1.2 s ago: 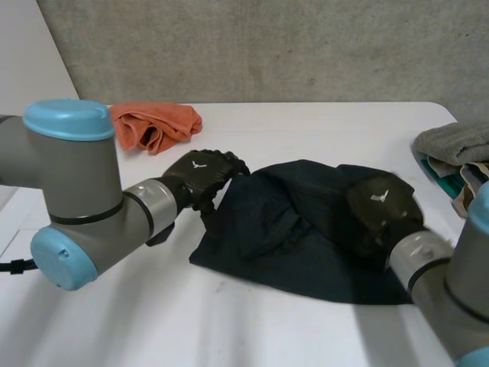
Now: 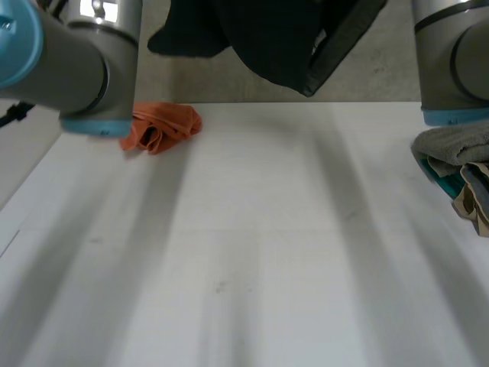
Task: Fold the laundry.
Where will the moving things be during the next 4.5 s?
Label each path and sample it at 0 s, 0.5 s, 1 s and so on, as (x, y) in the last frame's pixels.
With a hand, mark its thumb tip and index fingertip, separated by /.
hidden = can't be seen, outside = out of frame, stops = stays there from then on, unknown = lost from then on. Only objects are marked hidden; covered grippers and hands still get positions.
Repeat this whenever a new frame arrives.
dark shorts: (264, 19) (222, 148) (222, 188) (221, 167) (216, 113) (226, 161) (238, 216) (238, 219) (234, 204) (225, 180)
left robot hand: outside (162, 199)/(171, 139) (148, 247)/(164, 182) (150, 230)/(173, 188) outside outside (156, 151)/(164, 81) (144, 292)/(164, 234) (130, 282)/(150, 228) (109, 200)/(128, 149)
right robot hand: outside (303, 173)/(292, 141) (307, 222)/(289, 196) (308, 227)/(290, 200) outside outside (323, 173)/(301, 111) (342, 266)/(312, 224) (343, 249)/(322, 216) (344, 199)/(327, 170)

